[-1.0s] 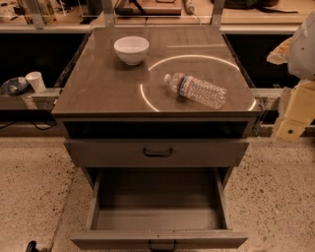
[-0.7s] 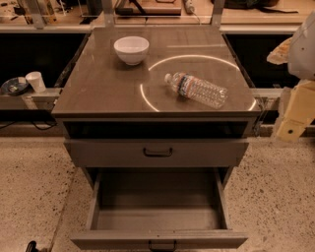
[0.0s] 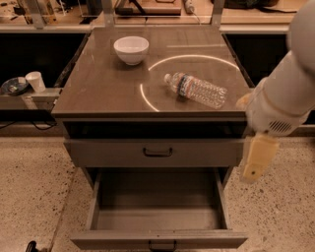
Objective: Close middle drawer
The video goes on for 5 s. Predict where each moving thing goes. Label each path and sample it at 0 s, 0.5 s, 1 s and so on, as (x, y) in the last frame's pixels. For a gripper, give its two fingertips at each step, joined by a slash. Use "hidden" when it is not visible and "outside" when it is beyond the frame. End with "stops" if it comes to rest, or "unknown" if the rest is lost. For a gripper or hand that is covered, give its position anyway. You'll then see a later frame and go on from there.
grey drawer with black handle: (158, 209) (158, 209) (158, 209) (158, 209) (158, 209) (158, 209) (158, 209) (158, 209) (158, 209) (158, 204) (158, 198)
robot gripper: (238, 104)/(248, 180) (230, 129)/(241, 201) (223, 153)/(234, 221) (215, 176)/(225, 239) (205, 196)/(212, 250) (198, 222)/(202, 250) (193, 238)/(197, 250) (190, 245)/(195, 250) (190, 245)/(195, 250) (191, 236)/(198, 250) (191, 232)/(198, 250)

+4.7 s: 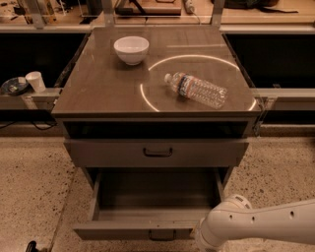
grey drawer with black handle: (158, 202) (158, 197) (158, 191) (158, 188) (158, 188) (158, 187) (158, 185) (158, 181) (158, 172) stops
robot gripper: (191, 233)/(199, 250) (191, 231)/(198, 250) (190, 228)/(196, 250) (190, 226)/(194, 248) (190, 223)/(192, 236) (190, 219)/(190, 231) (190, 213)/(192, 238) (190, 206)/(193, 245) (191, 197)/(196, 250) (195, 197)/(198, 247) (197, 200)/(198, 232)

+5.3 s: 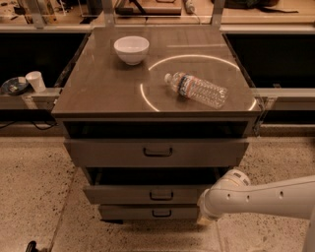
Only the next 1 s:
grey drawer with black handle: (158, 172) (158, 171) (158, 166)
robot gripper: (198, 203)/(198, 223) (196, 191)/(199, 230) (196, 184)/(201, 234)

